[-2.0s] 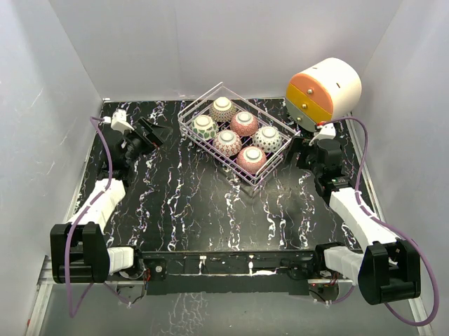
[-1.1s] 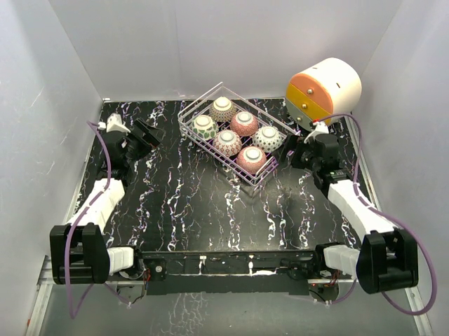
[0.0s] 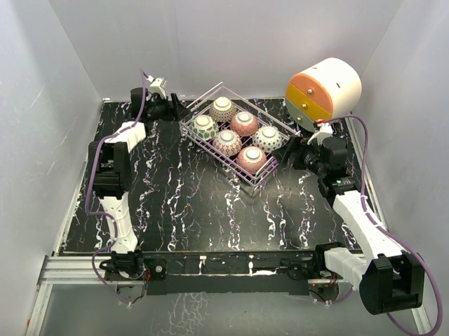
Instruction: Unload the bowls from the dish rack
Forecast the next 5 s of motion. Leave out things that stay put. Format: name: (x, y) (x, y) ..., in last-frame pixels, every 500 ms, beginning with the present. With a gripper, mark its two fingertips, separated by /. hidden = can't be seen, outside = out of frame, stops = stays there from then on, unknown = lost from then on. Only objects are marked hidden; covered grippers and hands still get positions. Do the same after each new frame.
white wire dish rack: (237, 137) (237, 137) (243, 138) (232, 143) (221, 148) (218, 144) (217, 138) (215, 133) stops
brown patterned bowl: (222, 110) (222, 110) (223, 112) (206, 122) (190, 133) (186, 129) (184, 124) (182, 120) stops
pink patterned bowl: (244, 124) (244, 124) (247, 124) (233, 129) (219, 135) (215, 130) (213, 124) (210, 120) stops
white bowl with dark dots: (267, 139) (267, 139) (272, 137) (260, 137) (248, 138) (244, 132) (241, 124) (239, 118) hidden hidden (239, 118)
green leaf-patterned bowl: (204, 127) (204, 127) (208, 132) (197, 145) (186, 158) (185, 154) (184, 148) (183, 144) stops
red-and-white bowl with blue interior: (227, 143) (227, 143) (234, 144) (227, 152) (219, 160) (217, 155) (215, 148) (214, 142) stops
pink bowl with black-and-white interior: (251, 160) (251, 160) (260, 159) (255, 161) (250, 162) (248, 156) (246, 148) (244, 141) stops
robot's left gripper: (182, 109)/(192, 111) (188, 110)/(191, 110) (191, 116)/(191, 116) (177, 138)/(177, 138) (165, 151)/(165, 151) (164, 150)/(164, 150) (164, 140)/(164, 140) (159, 141)/(165, 138) (139, 129)/(160, 120) (142, 127)/(163, 120) (148, 134)/(166, 126)
robot's right gripper: (273, 151)/(291, 152) (274, 155)/(291, 156) (272, 156)/(289, 157) (272, 155)/(285, 159) (270, 153)/(275, 154) (268, 147)/(269, 147) (264, 133)/(265, 133) (258, 128)/(268, 129) (258, 108)/(280, 109) (216, 128)/(238, 119) (209, 137)/(227, 132)

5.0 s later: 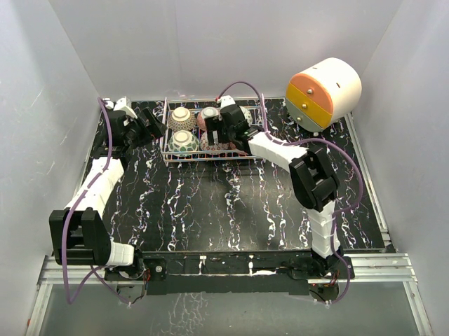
red-and-white bowl with blue interior: (214, 142) (213, 142) (212, 142) (212, 142) (212, 142) (212, 142) (213, 140) (214, 136) (211, 127) (208, 121) (208, 121)
robot's left gripper: (148, 134)/(166, 126) (148, 134)/(167, 126) (149, 134)/(167, 127) (149, 134)/(167, 127) (149, 134)/(167, 127) (150, 134)/(168, 127) (161, 134)/(176, 126) (175, 131)/(185, 121) (179, 128)/(187, 118) (189, 129)/(194, 120) (199, 125)/(201, 119)
robot's right gripper: (208, 137)/(227, 132) (207, 135)/(219, 132) (210, 133)/(218, 131) (205, 134)/(220, 130) (207, 132)/(217, 129) (208, 132)/(218, 129) (208, 129)/(218, 127) (210, 127)/(220, 126) (211, 115)/(221, 114) (208, 108)/(218, 108) (208, 109)/(217, 110)

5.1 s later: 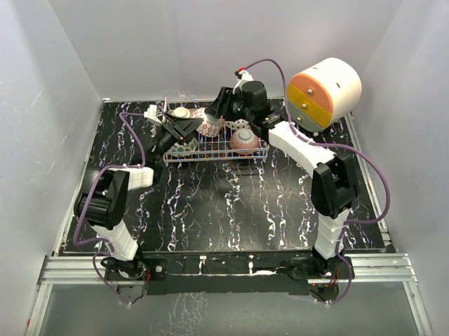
red-and-white bowl with blue interior: (208, 122) (208, 122) (209, 122) (210, 123) (226, 173) (224, 188) hidden (222, 186) (222, 186) (223, 186) (231, 182)
robot's left gripper: (202, 126)/(203, 120) (203, 122)/(203, 121) (204, 123)/(204, 123) (220, 124)/(220, 124) (243, 183)/(243, 183) (231, 198)/(231, 198) (228, 194)/(235, 202) (215, 162)/(231, 170) (185, 165)/(204, 166) stops
robot's right gripper: (207, 109)/(216, 110) (206, 109)/(214, 110) (207, 107)/(215, 108) (232, 103)/(245, 103) (274, 125)/(287, 128) (280, 136)/(294, 139) (281, 137)/(294, 140) (272, 141)/(286, 142) (232, 178)/(246, 174) (236, 184)/(242, 182) (240, 179)/(241, 179)

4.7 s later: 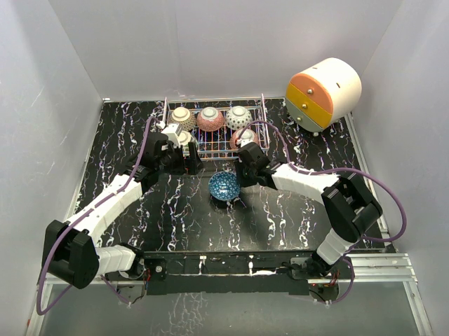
red-and-white bowl with blue interior: (224, 186) (237, 179) (272, 173) (292, 168) (295, 166) (298, 165) stops
robot's right gripper: (238, 182)/(239, 182) (250, 174)/(251, 174) (293, 171)/(293, 171) (311, 169)/(311, 170) (310, 156)/(320, 162) (270, 121)/(288, 125) (236, 126)/(255, 126) (233, 131)/(252, 130) (233, 134)/(252, 132) (233, 133)/(244, 131) (233, 133)/(243, 132)

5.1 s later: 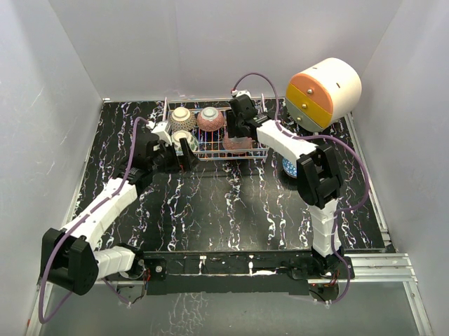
pink bowl with black-and-white interior: (237, 141) (233, 134) (229, 127) (226, 122) (229, 123) (229, 124) (229, 126) (227, 124) (227, 127) (233, 134) (248, 157)
robot's left gripper: (181, 162)/(200, 160) (194, 145)/(209, 141) (207, 132)/(217, 127) (217, 129)/(219, 128) (220, 134)/(221, 130) (222, 129)/(222, 126) (222, 127)/(222, 125) (223, 125)/(223, 125) (224, 127)/(224, 127) (234, 134)/(234, 134) (255, 163)/(255, 163)
robot's right gripper: (232, 132)/(243, 131) (228, 128)/(238, 126) (230, 108)/(241, 108) (229, 110)/(238, 111) (233, 112)/(241, 113) (231, 112)/(240, 113) (231, 114)/(240, 116) (231, 113)/(238, 114) (232, 114)/(239, 115) (246, 114)/(256, 116) (262, 124)/(273, 126)

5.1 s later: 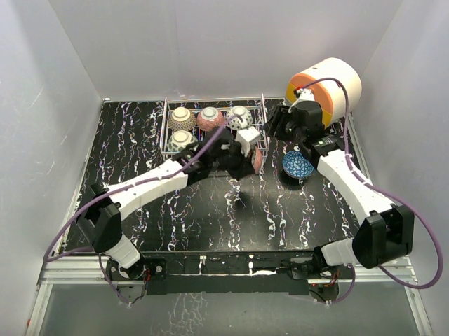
pink bowl with black-and-white interior: (250, 160) hidden hidden hidden (234, 186) (234, 185) (243, 176) (273, 156) (290, 155) (294, 158) (296, 161)
robot's left gripper: (255, 170)/(255, 170) (239, 198)/(239, 198) (235, 197)/(236, 200) (238, 184)/(244, 193) (190, 145)/(201, 146) (182, 151)/(193, 148) (183, 150)/(194, 147) (184, 150)/(195, 147) stops
robot's right gripper: (265, 126)/(276, 127) (279, 145)/(290, 147) (279, 148)/(290, 151) (275, 151)/(286, 153) (252, 167)/(265, 168) (244, 182)/(252, 182) (251, 177)/(252, 177) (292, 155)/(293, 155) (304, 158)/(304, 158) (310, 164)/(311, 164) (307, 161)/(314, 164)

